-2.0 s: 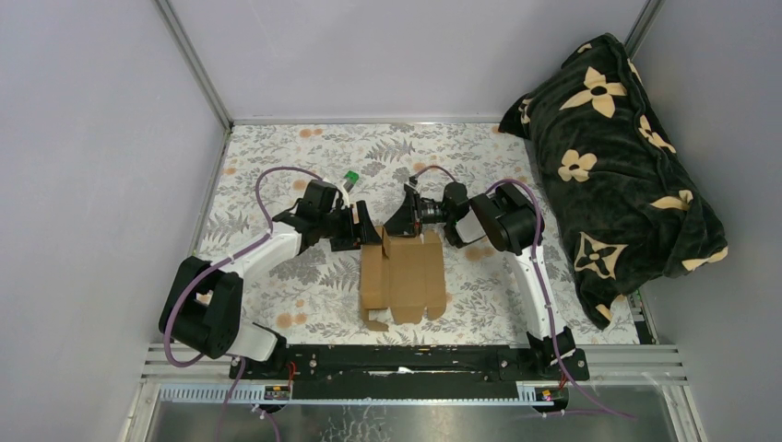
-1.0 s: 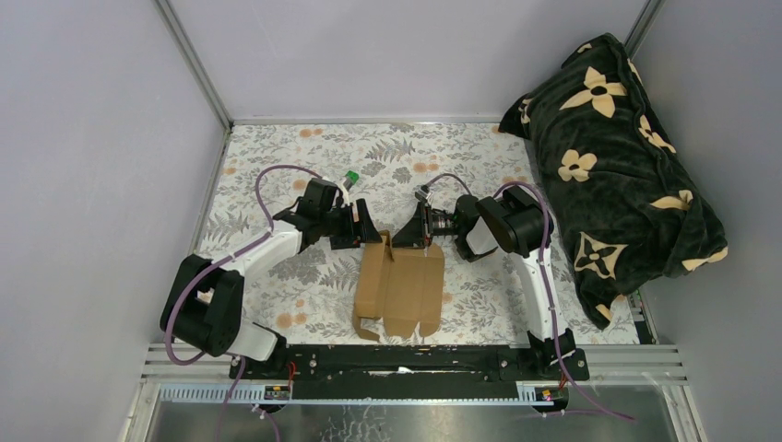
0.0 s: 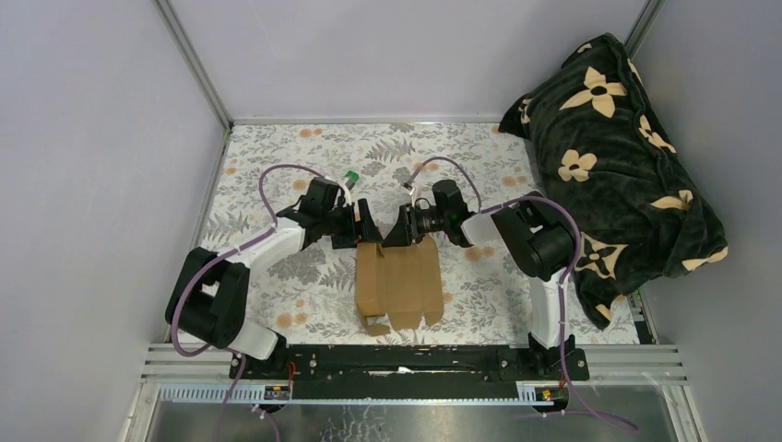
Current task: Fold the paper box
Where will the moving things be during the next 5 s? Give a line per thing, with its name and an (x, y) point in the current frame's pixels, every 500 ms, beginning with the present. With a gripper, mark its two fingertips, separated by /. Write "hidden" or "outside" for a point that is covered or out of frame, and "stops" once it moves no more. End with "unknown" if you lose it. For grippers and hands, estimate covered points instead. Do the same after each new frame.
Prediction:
brown cardboard box: (400, 283) (400, 283) (400, 283) (397, 281) (394, 279) (390, 280) (396, 278) (383, 281) (372, 281) (387, 294) (391, 296)
robot's left gripper: (362, 243)/(382, 238) (363, 244)/(383, 239) (363, 244)/(383, 239) (362, 244)/(382, 240) (362, 245)/(382, 241) (361, 247)/(381, 243) (361, 249)/(381, 245) (360, 248)/(379, 245) (362, 236)/(380, 233) (359, 212)/(375, 208) (355, 239)/(371, 231)
robot's right gripper: (383, 243)/(386, 241) (384, 244)/(389, 240) (382, 245)/(388, 238) (377, 244)/(382, 235) (373, 239)/(375, 233) (367, 243)/(369, 238) (363, 245)/(366, 239) (364, 242)/(364, 241) (376, 235)/(376, 235) (395, 253)/(395, 253) (400, 243)/(401, 242)

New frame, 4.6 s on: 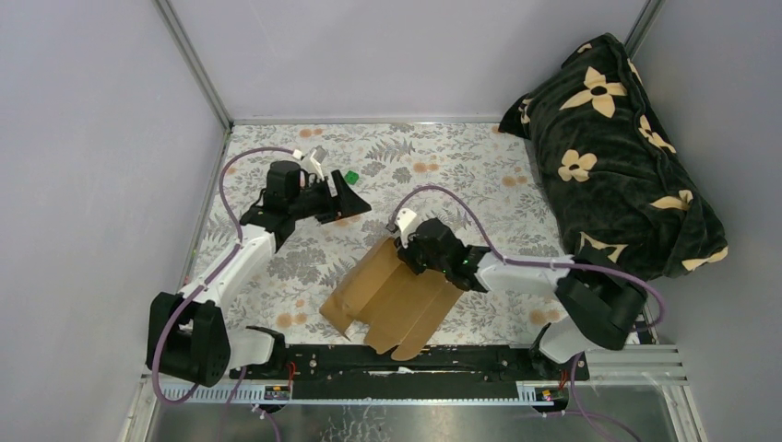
brown cardboard box: (392, 298) (391, 295) (390, 293) (400, 305) (411, 317) (415, 320) (397, 307) (398, 301) (415, 303) (416, 310) (410, 302)
robot's left gripper: (354, 211)/(370, 206) (362, 238)/(377, 232) (376, 238)/(388, 230) (378, 236)/(390, 229) (367, 248)/(379, 240) (377, 248)/(389, 241) (383, 263)/(395, 256) (382, 266)/(394, 259) (368, 253)/(379, 246) stops
robot's right gripper: (400, 254)/(400, 253) (399, 244)/(400, 243) (395, 251)/(395, 250) (396, 249)/(397, 249) (422, 274)/(422, 273) (430, 284)/(433, 280) (418, 272)/(420, 270) (424, 263)/(425, 262) (435, 260)/(436, 259) (426, 265)/(426, 264) (426, 259)/(426, 258)

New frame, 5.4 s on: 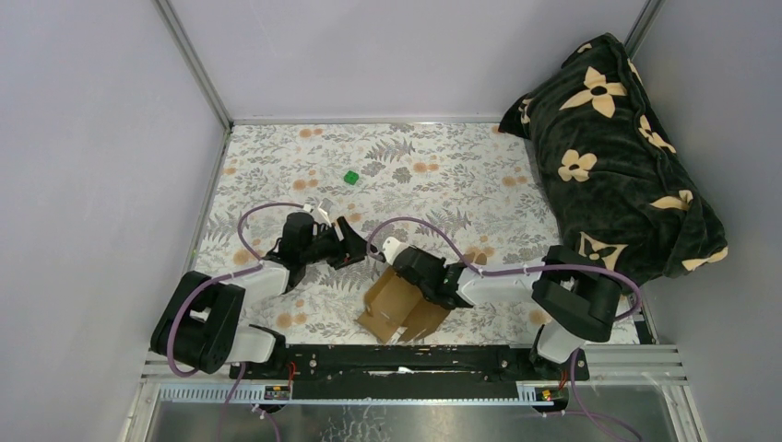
brown cardboard box: (413, 300) (419, 305) (409, 305) (404, 310) (399, 300) (396, 298) (401, 313) (382, 311) (369, 305) stops
robot's left gripper: (365, 254)/(377, 247) (366, 255)/(378, 248) (366, 255)/(378, 247) (367, 255)/(378, 247) (366, 255)/(378, 247) (361, 258)/(374, 250) (359, 259)/(373, 251) (355, 266)/(370, 258) (333, 261)/(350, 251) (328, 279)/(342, 270) (338, 289)/(349, 283)
robot's right gripper: (425, 257)/(426, 256) (425, 252)/(426, 251) (412, 260)/(413, 257) (404, 260)/(410, 251) (401, 247)/(412, 231) (417, 217)/(437, 206) (446, 294)/(463, 292) (417, 254)/(437, 252) (436, 218)/(461, 216) (437, 317)/(452, 317) (404, 313)/(416, 315)

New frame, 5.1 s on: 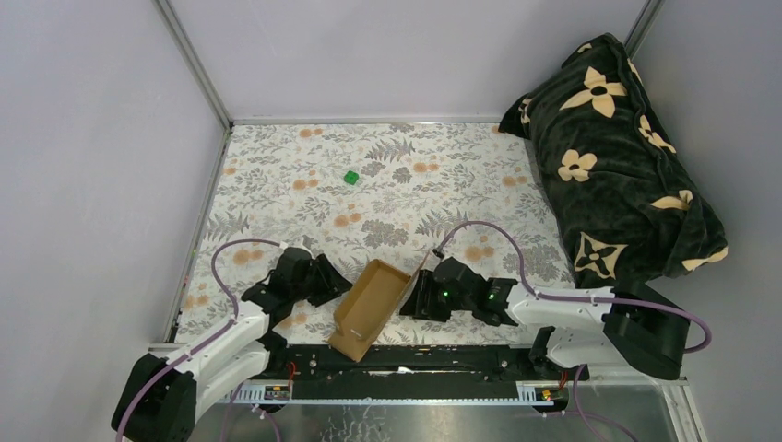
brown cardboard box: (371, 306) (387, 283) (393, 270) (397, 259) (397, 259) (397, 259) (399, 259) (400, 253) (395, 229) stops
robot's left gripper: (341, 292)/(352, 285) (349, 297)/(360, 290) (353, 288)/(368, 280) (353, 253)/(374, 249) (350, 243)/(364, 244) (347, 239)/(365, 239) (349, 254)/(366, 255) (354, 259)/(363, 260) (360, 261)/(363, 261) stops
robot's right gripper: (401, 310)/(413, 313) (391, 257)/(402, 261) (418, 220)/(430, 226) (453, 225)/(469, 231) (464, 240)/(479, 247) (461, 252)/(475, 260) (464, 265)/(477, 272) (465, 280)/(477, 287) (468, 280)/(481, 287) (464, 259)/(477, 265) (454, 246)/(464, 251)

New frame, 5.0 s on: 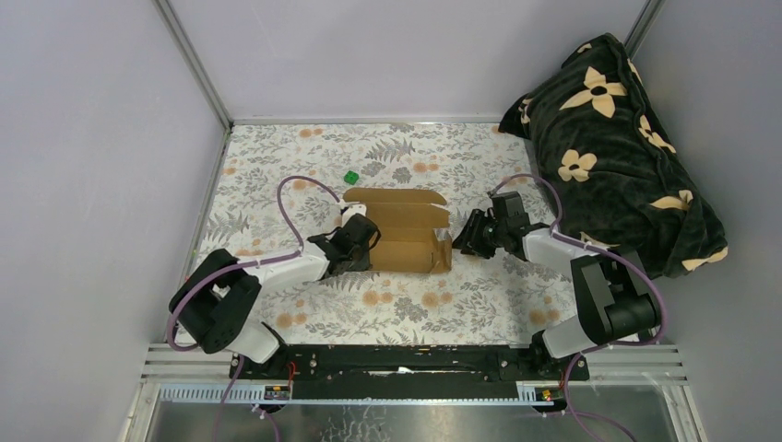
robot's left gripper: (363, 261)/(366, 261) (365, 262)/(368, 262) (367, 262)/(369, 262) (368, 261)/(370, 261) (368, 261)/(371, 261) (369, 262)/(372, 262) (371, 262)/(374, 262) (374, 262)/(377, 262) (374, 263)/(382, 264) stops
robot's right gripper: (452, 245)/(461, 250) (439, 246)/(449, 250) (436, 248)/(444, 251) (431, 248)/(439, 251) (428, 255)/(438, 256) (436, 254)/(442, 253) (439, 242)/(439, 242) (442, 245)/(442, 245) (439, 246)/(447, 244) (444, 240)/(457, 237) (436, 234)/(452, 231)

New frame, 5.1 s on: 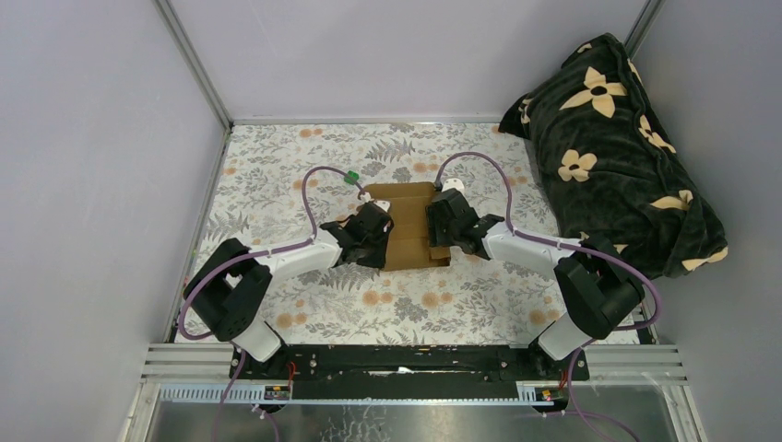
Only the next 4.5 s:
brown cardboard box: (403, 226) (404, 226) (407, 226) (410, 227) (413, 229) (415, 230) (416, 230) (417, 233) stops
robot's right gripper: (433, 235)/(450, 232) (443, 234)/(448, 233) (443, 236)/(447, 236) (443, 243)/(449, 241) (446, 252)/(452, 250) (451, 253)/(451, 253) (454, 249)/(454, 249) (451, 255)/(451, 255) (445, 262)/(458, 258) (442, 254)/(458, 250)

